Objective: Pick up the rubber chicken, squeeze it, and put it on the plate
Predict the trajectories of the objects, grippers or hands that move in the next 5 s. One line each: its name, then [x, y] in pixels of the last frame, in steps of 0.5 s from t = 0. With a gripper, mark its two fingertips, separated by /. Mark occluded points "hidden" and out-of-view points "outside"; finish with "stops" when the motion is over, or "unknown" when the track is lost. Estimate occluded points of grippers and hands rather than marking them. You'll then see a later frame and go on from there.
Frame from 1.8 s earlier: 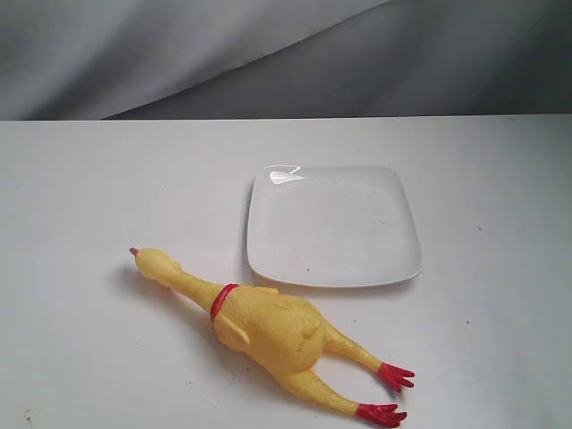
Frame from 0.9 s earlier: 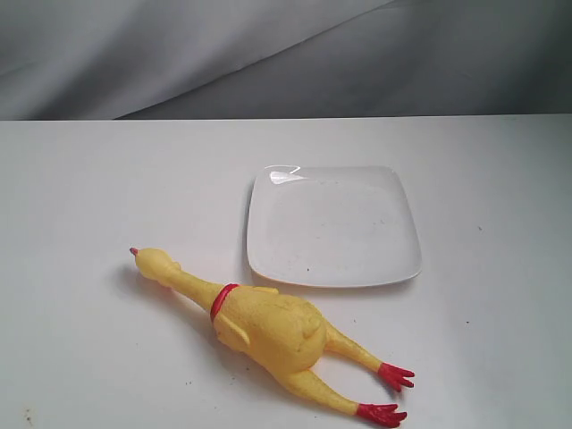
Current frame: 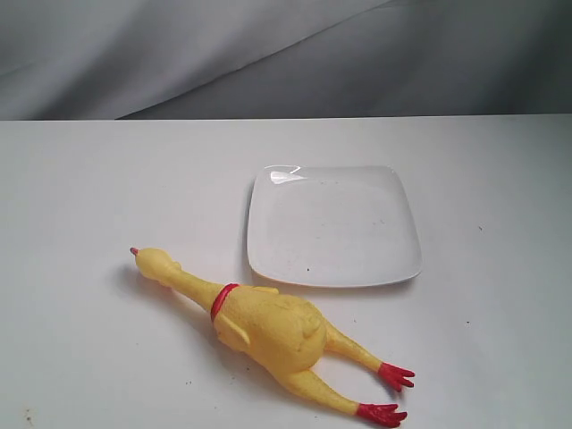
yellow rubber chicken: [267, 328] [267, 328] [267, 328] [267, 328] [266, 330] [261, 276] [256, 222] [251, 217] [249, 242] [246, 264] [237, 264]
robot's left gripper: outside outside outside outside outside outside outside outside outside outside/[6, 270] [84, 186]/[113, 287]
robot's right gripper: outside outside [397, 228]/[397, 228] [331, 362]/[341, 321] [335, 355]/[339, 340] [334, 264]/[338, 250] [369, 237]/[373, 220] [365, 242]/[369, 225] [366, 252]/[370, 235] [358, 294]/[361, 277] [347, 297]/[351, 281]

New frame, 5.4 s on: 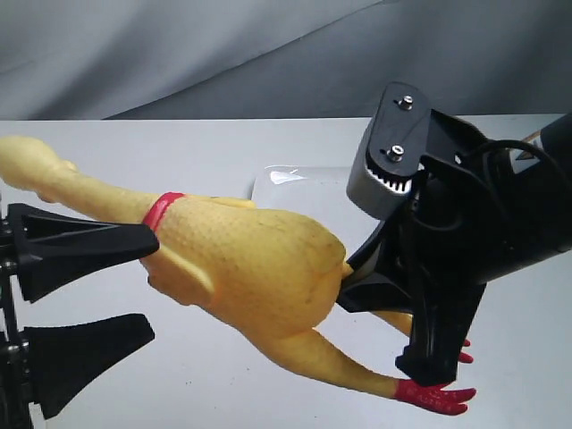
robot's left gripper: [144, 211]/[146, 297] [156, 158]/[164, 246] [201, 183]/[197, 262] [206, 197]/[206, 241] [205, 191]/[206, 239] [197, 179]/[204, 237] [198, 184]/[204, 234] [195, 160]/[206, 257] [198, 185]/[204, 236] [196, 173]/[206, 247] [195, 175]/[205, 239]
robot's right gripper: [339, 298]/[343, 282] [335, 301]/[339, 285] [336, 312]/[340, 297] [332, 316]/[336, 301] [331, 314]/[335, 299] stops

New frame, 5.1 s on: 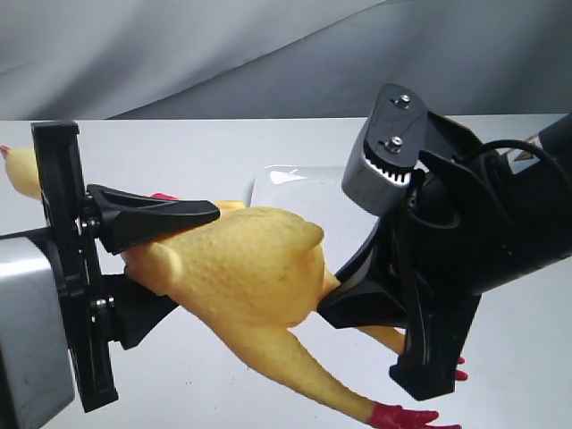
yellow rubber chicken: [231, 269] [230, 269] [263, 167] [334, 162] [335, 181] [336, 200] [336, 212] stops
robot's left gripper: [196, 180]/[205, 236] [196, 184]/[204, 233] [108, 72]/[178, 196] outside/[53, 128] outside/[28, 107] outside outside stops
robot's right gripper: [326, 312]/[331, 298] [325, 313]/[330, 298] [346, 212]/[353, 202] [384, 201]/[392, 196] [371, 249]/[393, 236] [398, 145]/[400, 143] outside outside stops

